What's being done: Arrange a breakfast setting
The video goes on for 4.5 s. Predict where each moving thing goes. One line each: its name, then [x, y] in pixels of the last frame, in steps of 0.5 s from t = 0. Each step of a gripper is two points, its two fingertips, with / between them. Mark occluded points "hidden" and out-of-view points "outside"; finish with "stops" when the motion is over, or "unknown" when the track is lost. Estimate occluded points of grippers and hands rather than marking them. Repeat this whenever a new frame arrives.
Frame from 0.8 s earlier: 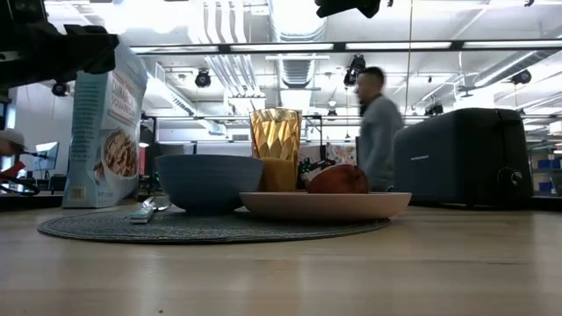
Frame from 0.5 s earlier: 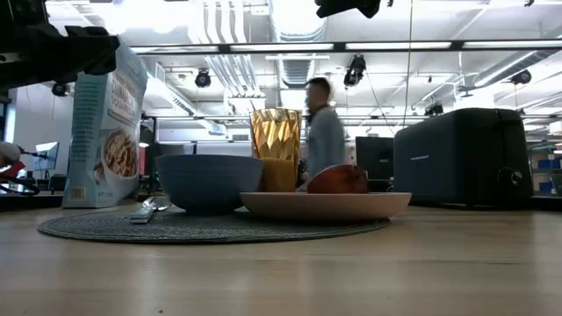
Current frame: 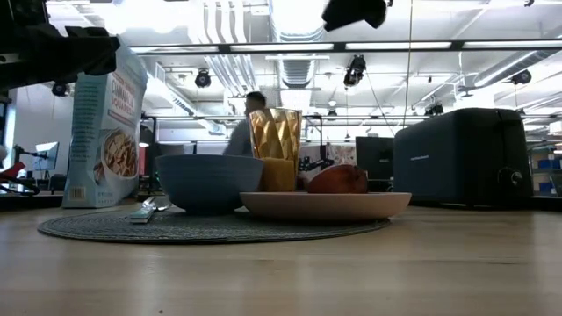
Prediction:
robot's right gripper: [326, 11]/[328, 20] [380, 44]/[382, 53] [414, 46]/[412, 54] [439, 26]/[436, 35] [436, 45]/[435, 52] [432, 55]/[432, 62] stops

